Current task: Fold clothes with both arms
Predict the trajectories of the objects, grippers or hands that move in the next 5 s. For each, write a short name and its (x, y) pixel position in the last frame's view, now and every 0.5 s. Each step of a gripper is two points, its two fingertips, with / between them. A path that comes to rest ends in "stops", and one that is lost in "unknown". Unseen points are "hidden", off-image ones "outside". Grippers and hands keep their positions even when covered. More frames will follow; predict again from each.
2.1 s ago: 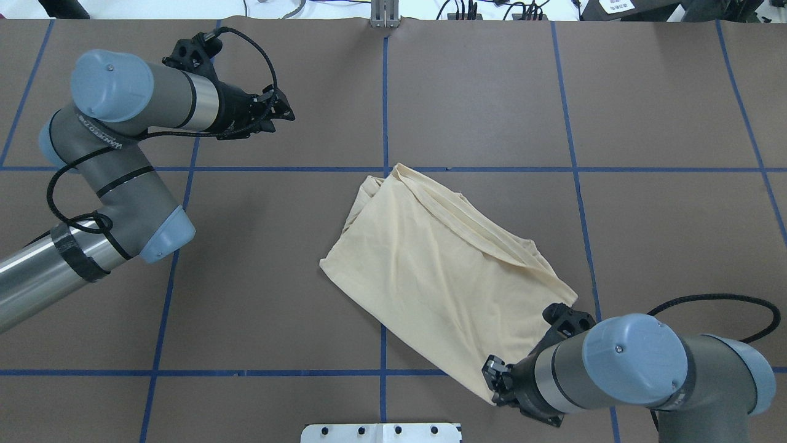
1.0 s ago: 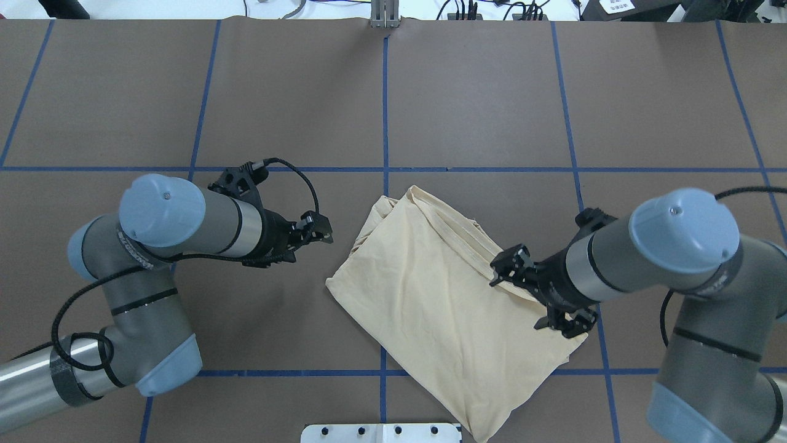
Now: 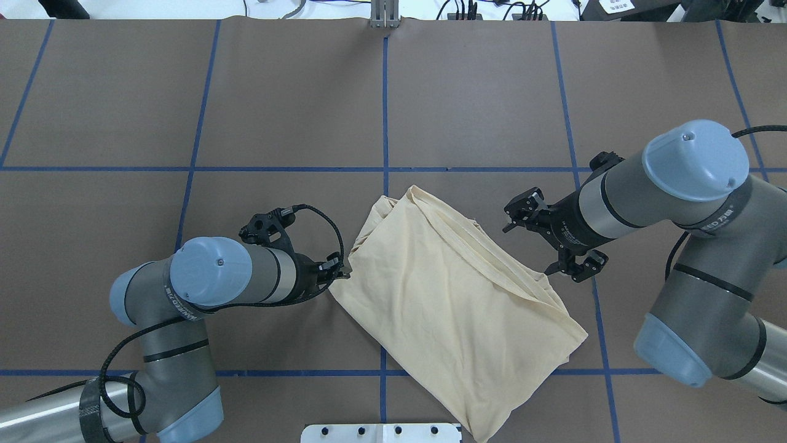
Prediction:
cream shirt: (451, 304) (448, 298) (445, 292) (425, 278) (371, 238) (359, 223) stops
robot's left gripper: (319, 287)/(347, 273) (325, 281)/(349, 269) (336, 269)/(337, 269) (313, 217)/(313, 217) (291, 141)/(292, 141) (292, 110)/(310, 105) (269, 116)/(298, 107) (261, 119)/(291, 109) stops
robot's right gripper: (507, 231)/(546, 269) (508, 232)/(546, 270) (507, 232)/(545, 270) (507, 232)/(545, 270) (503, 228)/(541, 266) (457, 227)/(493, 262) (428, 257)/(460, 294) (410, 264)/(439, 300) (410, 272)/(438, 305) (411, 278)/(433, 304) (419, 289)/(422, 292)

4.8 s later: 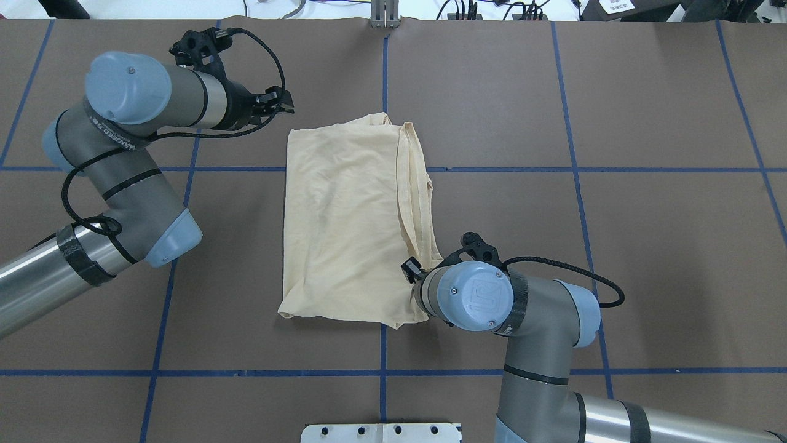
cream shirt: (359, 223) (359, 222) (361, 225) (364, 229) (365, 230) (365, 230) (365, 230) (366, 231) (370, 243) (375, 254) (377, 254)
robot's left gripper: (261, 119)/(291, 109) (259, 120)/(289, 110) (248, 180)/(283, 161) (261, 265)/(296, 239) (269, 288)/(301, 259) (279, 308)/(306, 282) (285, 331)/(312, 307) (292, 332)/(308, 318) (303, 322)/(304, 321) (304, 357)/(305, 356) (299, 286)/(299, 286)
robot's right gripper: (414, 283)/(428, 299) (420, 289)/(421, 291) (428, 291)/(429, 292) (432, 294)/(434, 295) (433, 294)/(434, 296) (433, 295)/(434, 296) (433, 295)/(434, 296) (433, 295)/(434, 296) (434, 295)/(435, 296) (454, 314)/(455, 315) (450, 264)/(451, 266)

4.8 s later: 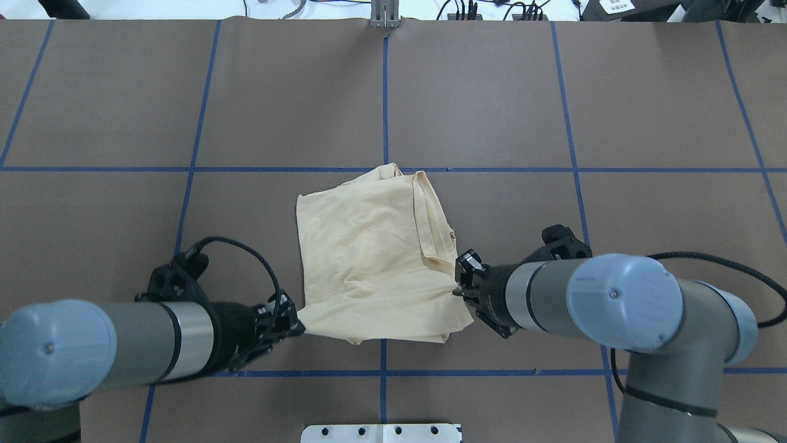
cream shirt: (378, 261) (377, 241) (376, 221) stops
robot's left gripper: (301, 329)/(302, 329) (297, 223)/(298, 223) (287, 179)/(294, 174) (263, 155)/(290, 134) (245, 150)/(277, 135) (140, 129)/(181, 132) outside outside outside outside outside
robot's right gripper: (457, 293)/(458, 294) (443, 219)/(444, 220) (427, 168)/(429, 170) (434, 94)/(456, 119) (491, 87)/(524, 116) (610, 95)/(651, 113) (738, 133)/(783, 137) outside outside outside outside

